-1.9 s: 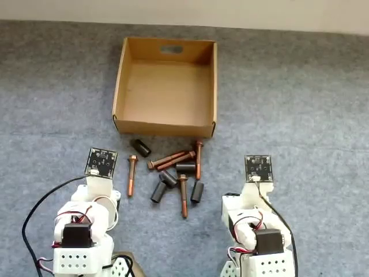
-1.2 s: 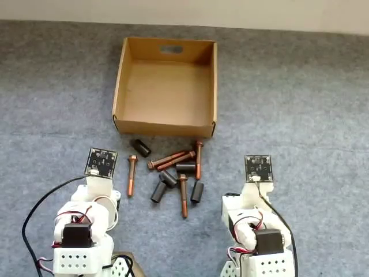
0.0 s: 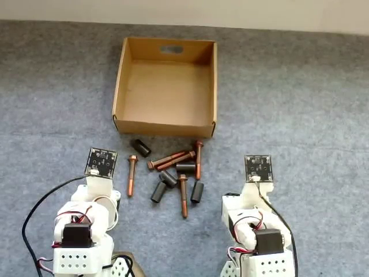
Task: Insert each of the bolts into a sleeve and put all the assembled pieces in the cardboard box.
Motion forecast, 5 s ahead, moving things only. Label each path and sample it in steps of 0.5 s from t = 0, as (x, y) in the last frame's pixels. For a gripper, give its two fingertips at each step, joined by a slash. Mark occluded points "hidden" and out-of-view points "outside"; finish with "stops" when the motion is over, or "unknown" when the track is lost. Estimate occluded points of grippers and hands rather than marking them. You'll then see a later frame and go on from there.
left gripper: (108, 199)/(114, 200) (108, 199)/(114, 200) (108, 199)/(114, 200) (108, 199)/(114, 200) (108, 199)/(114, 200) (108, 199)/(114, 200) (108, 199)/(114, 200) (108, 199)/(114, 200) (105, 193)/(110, 193) (98, 178)/(106, 179) (108, 165)/(122, 167)
right gripper: (231, 199)/(237, 199) (231, 199)/(237, 199) (220, 195)/(227, 193) (217, 184)/(224, 181) (210, 181)/(220, 179) (195, 191)/(211, 189) (190, 195)/(205, 193) (201, 192)/(213, 190) (217, 185)/(230, 183) (222, 180)/(235, 179) (222, 179)/(235, 178)

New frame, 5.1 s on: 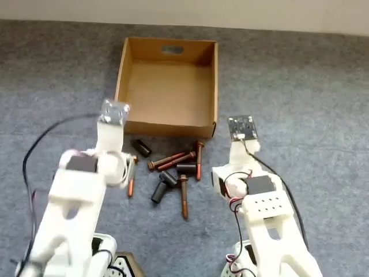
black sleeve: hidden (225, 173) (225, 171) (217, 155) (209, 138) (203, 125) (206, 126) (210, 125) (210, 125) hidden (212, 124)
copper bolt: (131, 175) (131, 175) (134, 175) (134, 147) (134, 118) (145, 97) (186, 100) (202, 98) (206, 98) (209, 111) (212, 121)
left gripper: (112, 163)/(127, 166) (123, 166)/(140, 168) (132, 164)/(141, 167) (128, 137)/(139, 137) (124, 110)/(138, 107) (132, 89)/(148, 84) (175, 91)/(194, 88) (195, 87)/(211, 89) (200, 87)/(215, 89) (202, 101)/(216, 105) (201, 113)/(215, 117)
right gripper: (222, 179)/(235, 178) (219, 171)/(232, 170) (218, 170)/(232, 168) (209, 153)/(225, 151) (201, 135)/(217, 134) (195, 122)/(212, 120) (198, 122)/(214, 119) (202, 122)/(217, 118) stops

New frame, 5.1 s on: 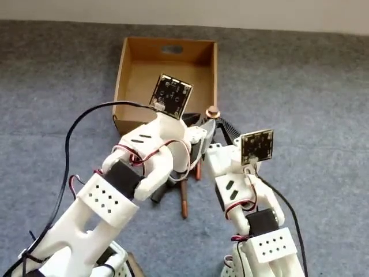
black sleeve: (212, 124) (216, 130) (219, 128) (217, 94) hidden hidden hidden hidden (197, 102) hidden (198, 102)
copper bolt: (212, 123) (216, 131) (219, 130) (217, 98) (204, 96) (193, 96) hidden hidden (199, 107) hidden (199, 107)
left gripper: (201, 115)/(214, 119) (156, 122)/(166, 124) (117, 136)/(125, 135) (103, 173)/(110, 174) (104, 176)/(110, 177) (105, 180)/(112, 181) (107, 184)/(113, 185) (107, 184)/(113, 185) (107, 184)/(113, 185) (107, 184)/(113, 185) (90, 178)/(96, 178)
right gripper: (205, 121)/(220, 118) (208, 126)/(224, 124) (211, 124)/(227, 121) (209, 91)/(224, 88) (197, 94)/(211, 91) (189, 99)/(201, 97) (189, 104)/(203, 100) (191, 101)/(207, 98) (199, 95)/(216, 92) (179, 163)/(195, 158) (160, 197)/(175, 191)

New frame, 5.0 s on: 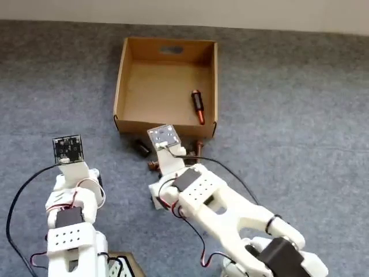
black sleeve: (159, 192) hidden hidden hidden hidden (156, 200) hidden hidden hidden hidden (229, 159)
left gripper: (90, 178)/(96, 178) (89, 178)/(95, 177) (88, 178)/(95, 177) (88, 178)/(95, 177) (88, 178)/(95, 177) (88, 178)/(95, 177) (88, 178)/(95, 177) (88, 178)/(95, 177) (88, 178)/(95, 177) (85, 167)/(93, 167) (98, 159)/(110, 162)
right gripper: (160, 197)/(175, 191) (151, 203)/(166, 195) (150, 200)/(165, 193) (150, 195)/(166, 190) (147, 194)/(164, 190) (149, 201)/(163, 196) (163, 214)/(174, 205) (172, 218)/(182, 210) (171, 218)/(180, 209) (186, 182)/(198, 176) (221, 165)/(237, 162)

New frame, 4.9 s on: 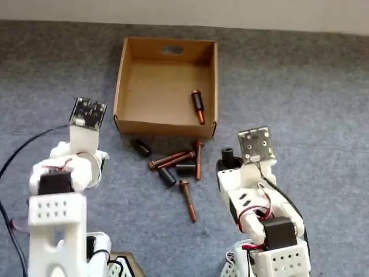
black sleeve: (228, 158) (233, 167) stops
copper bolt: (167, 160) (167, 160) (168, 159) (163, 158) (156, 157) (161, 156) (159, 151) (160, 151) (158, 160) (141, 171) (133, 187)
left gripper: (89, 158)/(100, 161) (132, 160)/(146, 167) (147, 162)/(160, 169) (146, 161)/(160, 168) (142, 160)/(155, 167) (143, 156)/(154, 163) (142, 156)/(152, 163) (143, 155)/(150, 162) (140, 160)/(145, 167) (123, 169)/(127, 176) (115, 177)/(119, 185)
right gripper: (220, 163)/(236, 160) (225, 171)/(240, 170) stops

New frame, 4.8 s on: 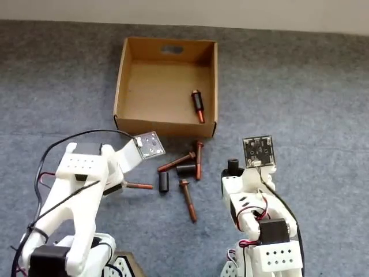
copper bolt: (133, 185) (133, 189) (134, 187) (135, 185) (136, 183) (136, 181) (137, 179) (134, 179) (130, 179) (127, 179) (124, 179)
left gripper: (116, 180)/(118, 188) (112, 171)/(120, 180) (115, 176)/(126, 180) (120, 183)/(134, 181) (124, 187)/(139, 182) (123, 186)/(138, 181) (121, 183)/(136, 176) (122, 178)/(138, 174) (123, 173)/(141, 172) (123, 168)/(140, 170) (121, 168)/(131, 169)

